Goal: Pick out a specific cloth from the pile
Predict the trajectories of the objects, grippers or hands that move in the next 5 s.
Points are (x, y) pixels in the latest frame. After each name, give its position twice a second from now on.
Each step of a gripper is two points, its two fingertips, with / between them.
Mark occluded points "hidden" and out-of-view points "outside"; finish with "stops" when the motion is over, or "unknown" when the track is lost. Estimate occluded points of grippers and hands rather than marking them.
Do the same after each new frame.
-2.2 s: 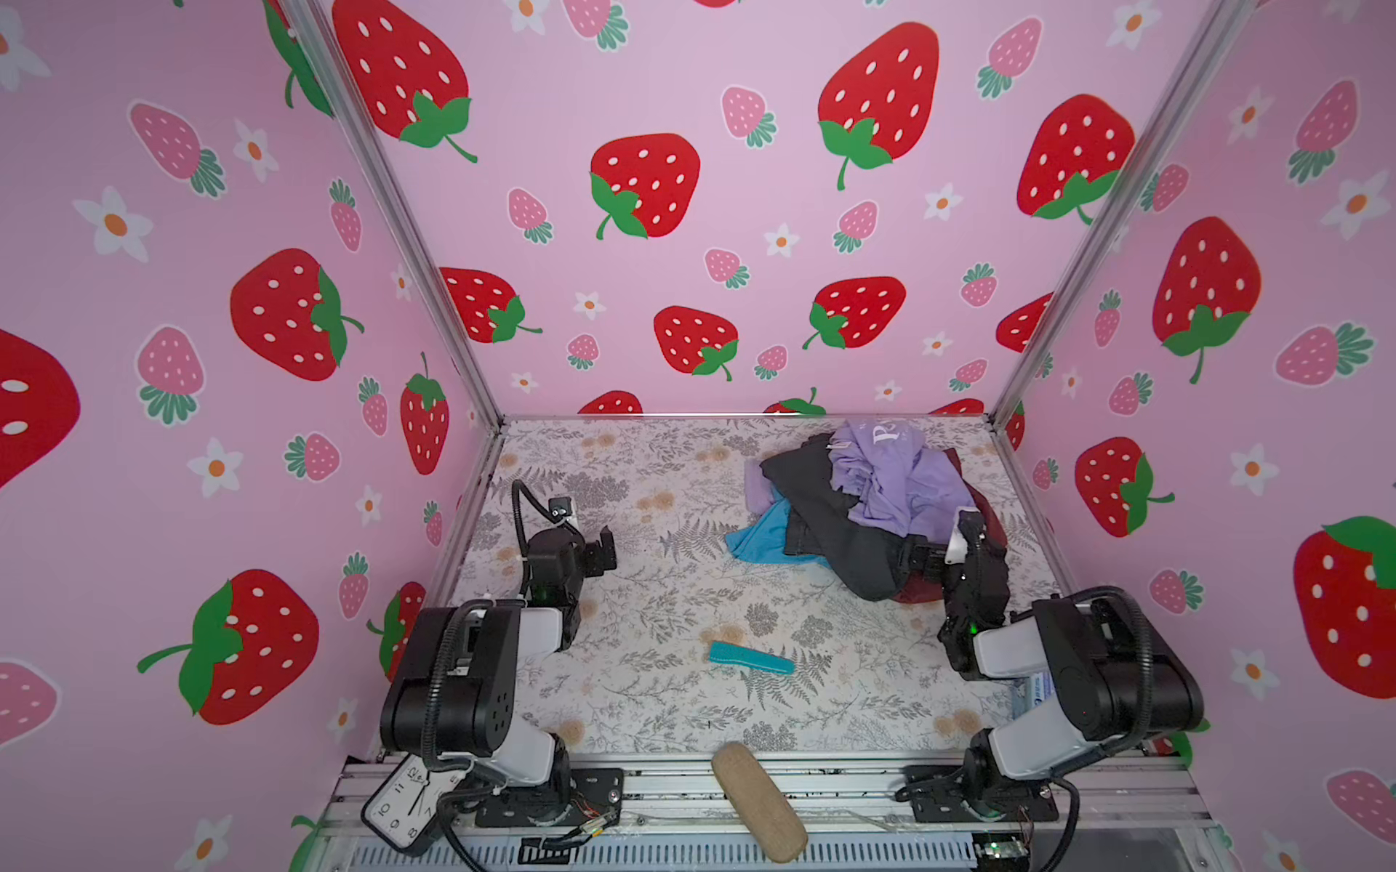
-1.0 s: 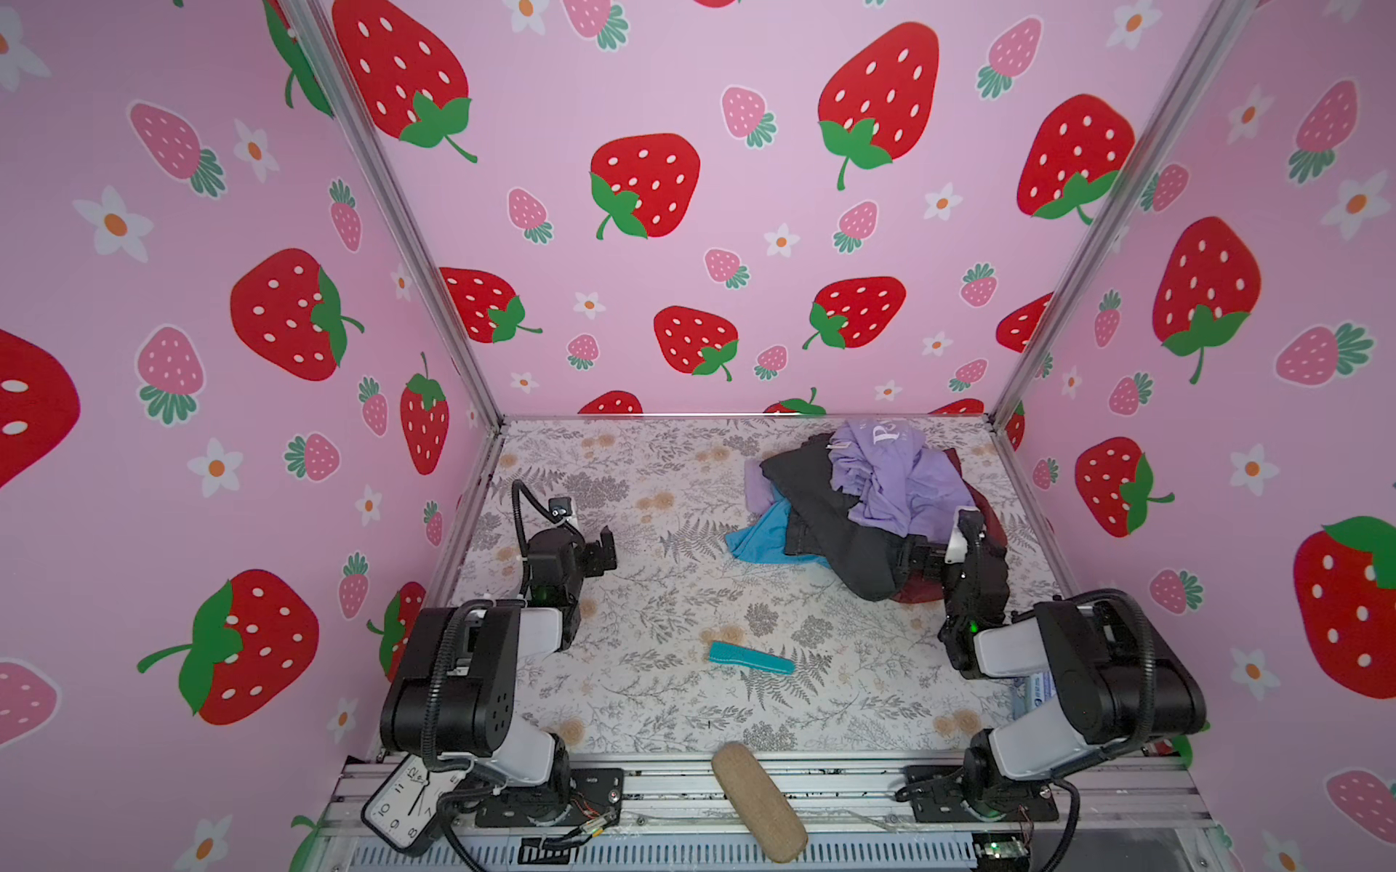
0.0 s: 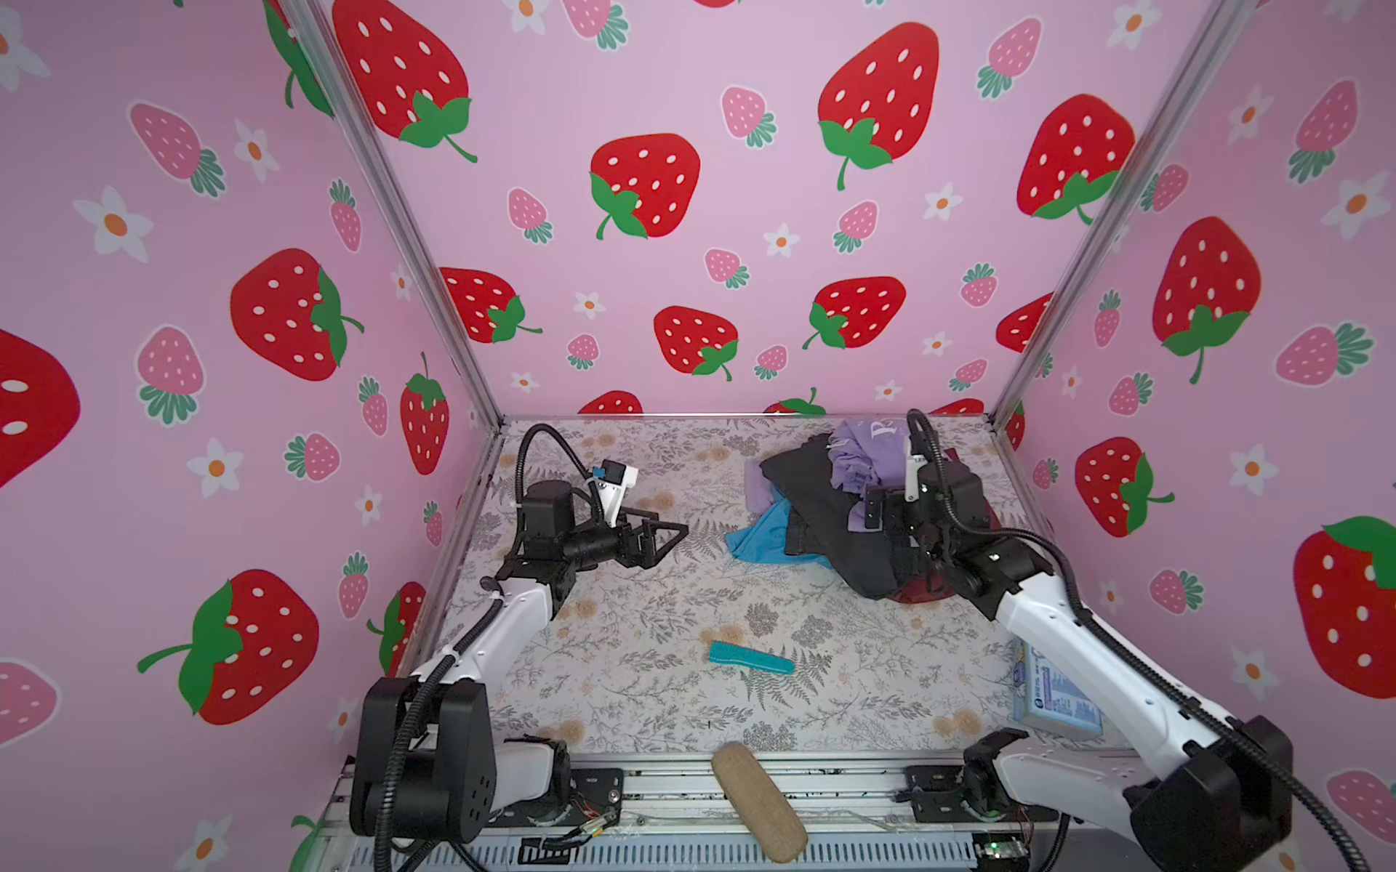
dark gray cloth: (840, 521) (840, 521) (840, 521) (840, 521) (840, 521) (841, 519) (843, 501) (842, 476) (841, 451) (833, 458) (800, 538)
right gripper: (868, 493)/(916, 488) (817, 507)/(854, 500) (765, 520)/(791, 512) (766, 518)/(787, 508) (775, 514)/(792, 504) (781, 505)/(791, 498) (803, 467)/(813, 462) (815, 434)/(826, 430) (820, 410)/(831, 405) (796, 432)/(807, 427) (770, 525)/(779, 521)

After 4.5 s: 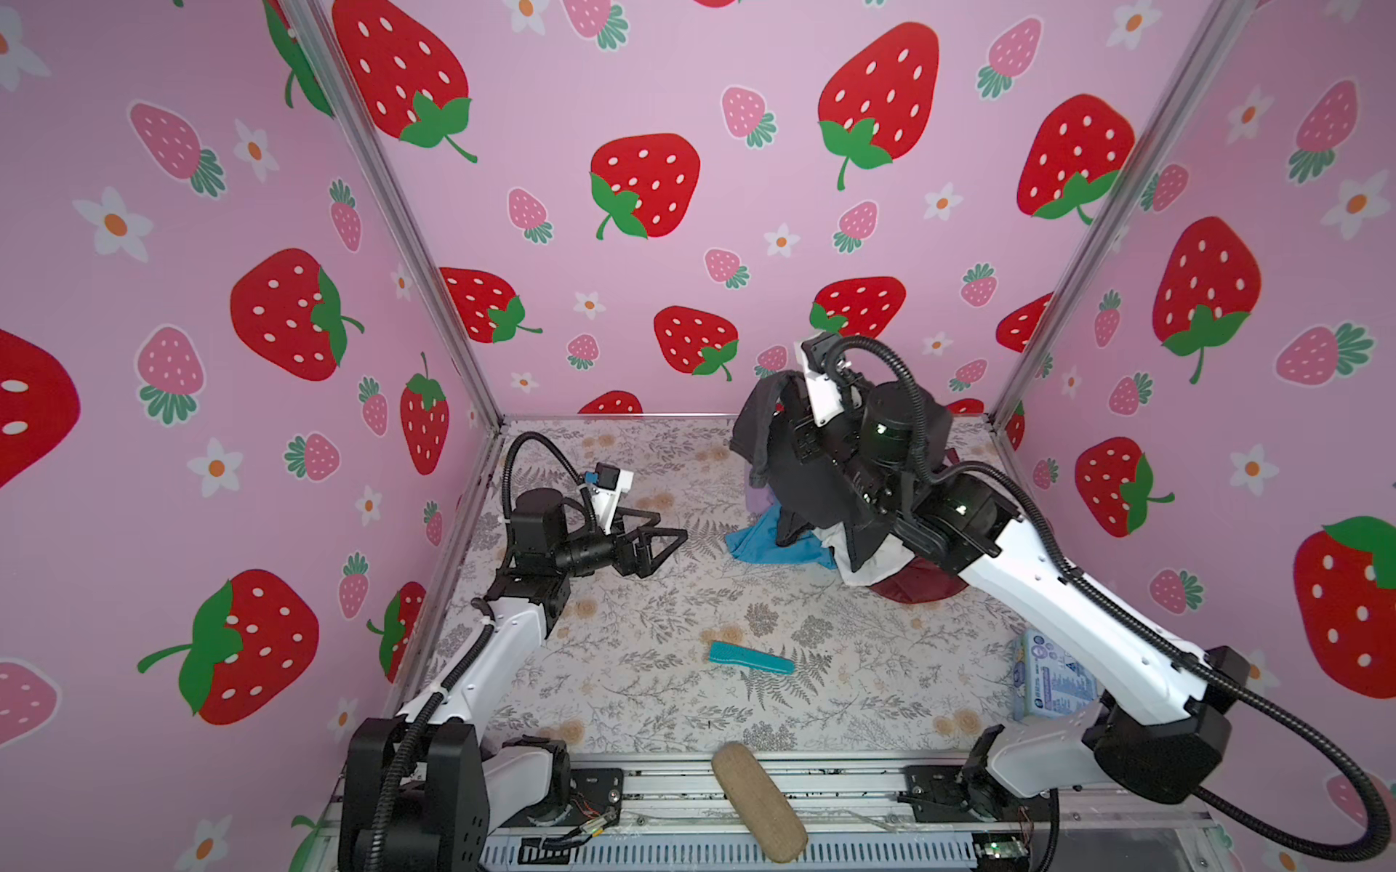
dark gray cloth: (833, 458) (800, 538) (800, 547) (796, 549) (794, 549) (794, 549) (794, 549) (794, 549) (794, 549) (795, 548) (813, 536)
right gripper: (796, 432)/(807, 427) (770, 525)/(779, 521) (783, 543)/(794, 538) (795, 566)/(808, 560) (802, 584)/(817, 577) (801, 594)/(819, 586) (801, 599)/(821, 591) (803, 595)/(822, 586) (804, 582)/(824, 571) (809, 566)/(826, 557) (830, 540)/(841, 533)

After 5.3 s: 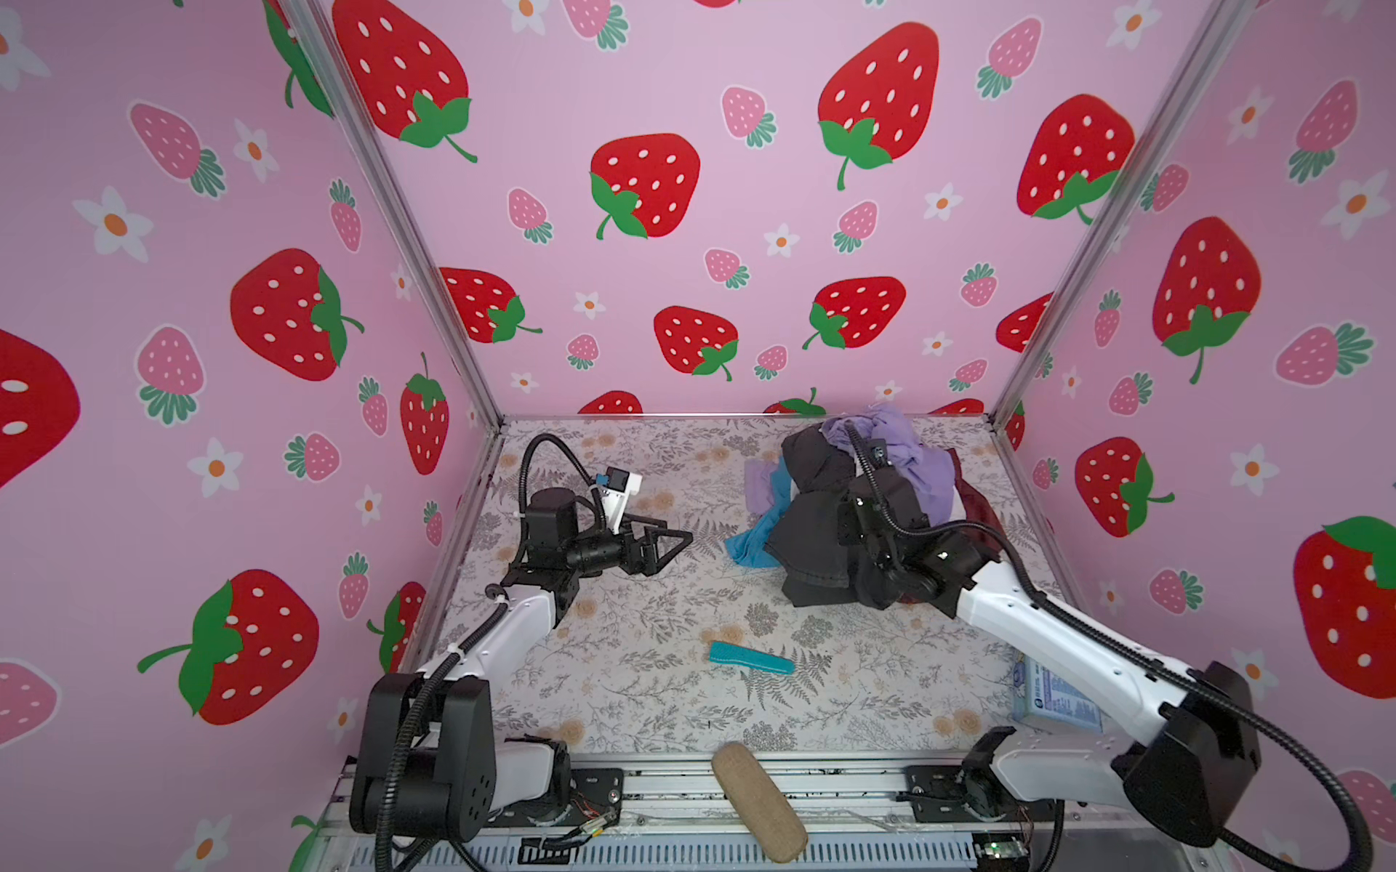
dark gray cloth: (831, 523) (840, 489) (838, 454) (827, 402) (819, 340) (803, 307) (780, 296) (730, 321) (669, 362) (661, 483) (660, 518)
lavender cloth: (899, 469) (908, 487) (912, 503) (914, 508) (914, 508) (904, 507) (875, 506) (853, 506) stops
left gripper: (694, 536)/(667, 523) (694, 535)/(666, 520) (692, 530)/(663, 515) (689, 528)/(659, 510) (687, 526)/(655, 506) (686, 524)/(653, 505) (684, 522)/(651, 504) (677, 526)/(647, 507) (667, 536)/(642, 513) stops
right gripper: (848, 517)/(859, 510) (859, 469)/(867, 457) (860, 420)/(865, 404) (868, 353)/(868, 330) (874, 278)/(874, 252) (880, 246)/(880, 219) (887, 226)/(886, 198) (835, 240)/(833, 214) (744, 276)/(744, 256) (698, 408)/(698, 395) (691, 476)/(691, 463)

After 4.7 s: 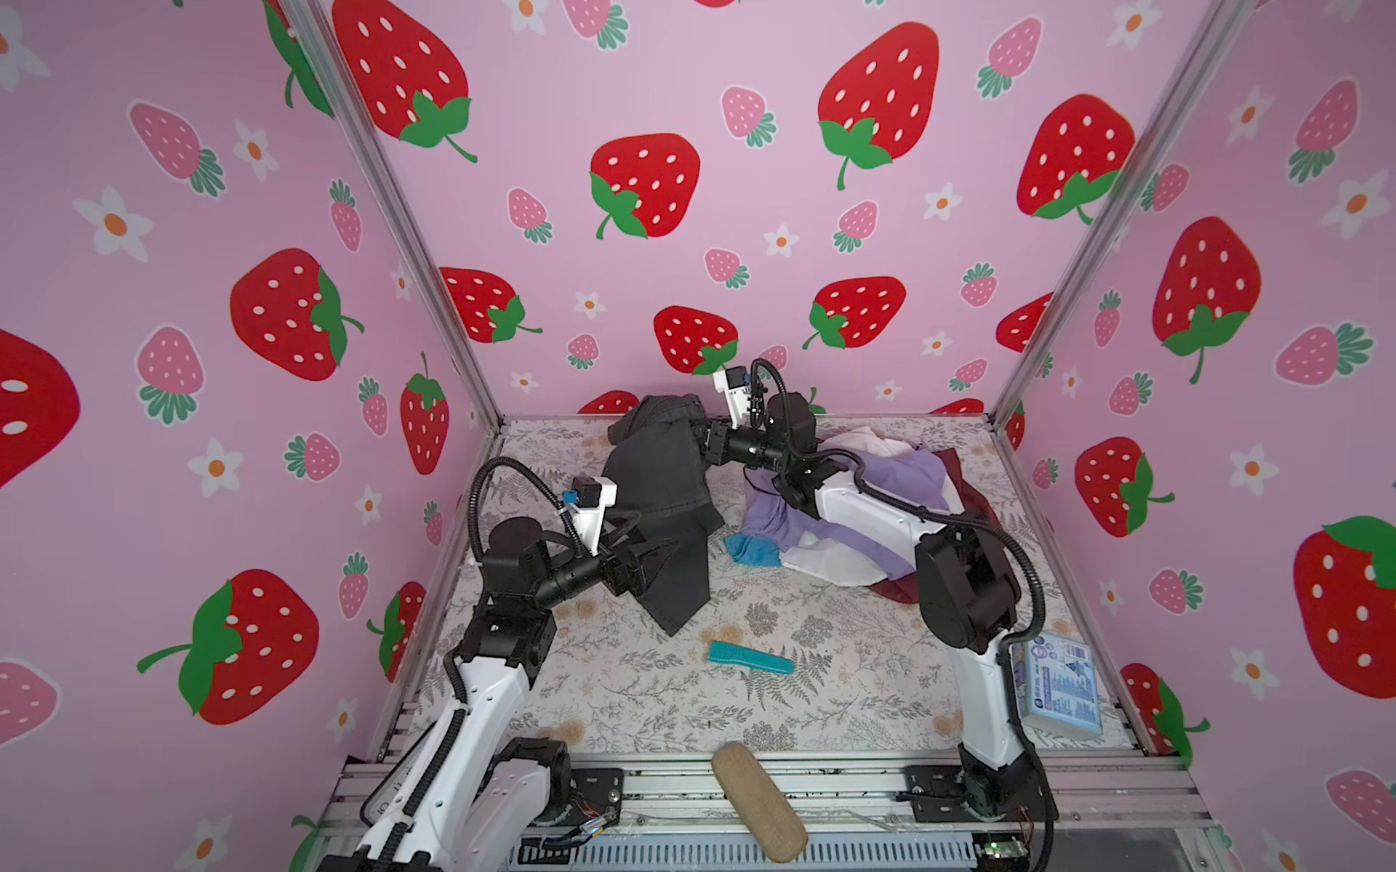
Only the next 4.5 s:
dark gray cloth: (663, 506) (657, 529) (646, 530) stops
left gripper: (665, 543)/(641, 519) (670, 541)/(643, 517) (676, 541)/(646, 517) (676, 541)/(646, 517) (664, 541)/(635, 518) (627, 545)/(582, 533) (592, 554)/(540, 549) (595, 540)/(541, 539) (601, 534)/(546, 534) (604, 532)/(548, 532)
right gripper: (698, 440)/(698, 427) (686, 507)/(686, 494) (674, 530)/(674, 517) (668, 534)/(670, 513) (735, 529)/(730, 503) (857, 522)/(887, 511) (920, 546)/(972, 544) stops

